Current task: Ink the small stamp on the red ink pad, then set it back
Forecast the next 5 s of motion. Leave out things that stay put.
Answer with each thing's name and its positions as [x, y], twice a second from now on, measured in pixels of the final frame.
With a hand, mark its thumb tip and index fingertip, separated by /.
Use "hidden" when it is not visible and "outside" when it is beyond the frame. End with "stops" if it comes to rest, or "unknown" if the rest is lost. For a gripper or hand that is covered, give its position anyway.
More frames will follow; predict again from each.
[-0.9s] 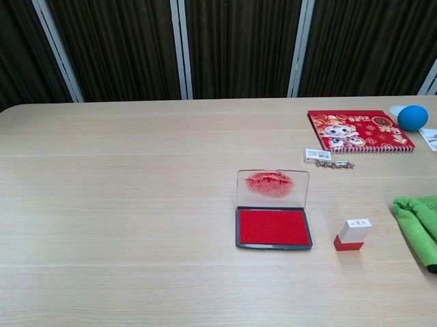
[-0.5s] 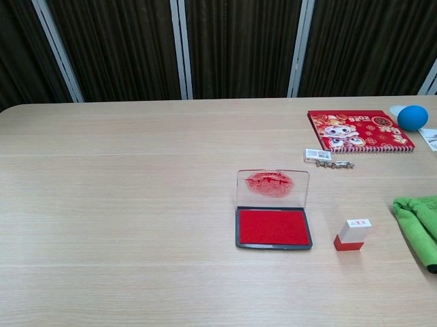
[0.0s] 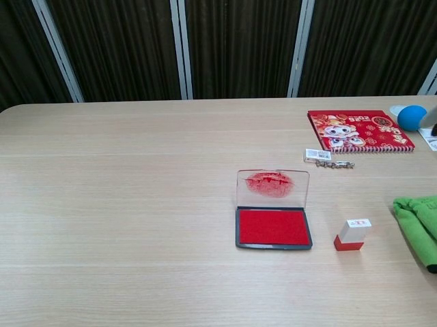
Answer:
small white and red stamp: [352, 235] [352, 235] [352, 235] [352, 235] [346, 228] [318, 202] [285, 206] [279, 219] [283, 222] [285, 214] [308, 198]
grey robot hand: [436, 174]/[421, 125] [389, 222]/[356, 176] [356, 234]/[333, 204] [358, 240]/[342, 219] [354, 229]/[348, 218] [326, 201]/[320, 190] [292, 206]/[285, 193] [284, 219]/[278, 207] [286, 224]/[281, 211] [290, 216]/[284, 203] [314, 199]/[309, 186]

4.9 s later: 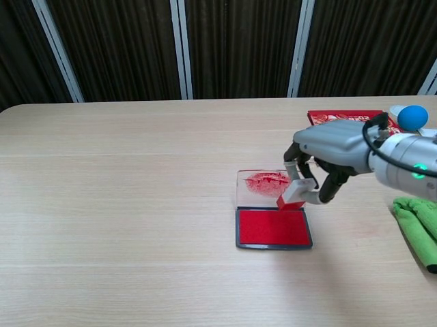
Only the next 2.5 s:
small white and red stamp: [295, 195] [361, 211] [362, 223] [363, 231] stops
grey robot hand: [301, 196]/[296, 183] [367, 211]/[361, 199] [372, 226]/[361, 210] [377, 232]/[360, 212] [402, 192]/[380, 160] [436, 140]/[413, 92]

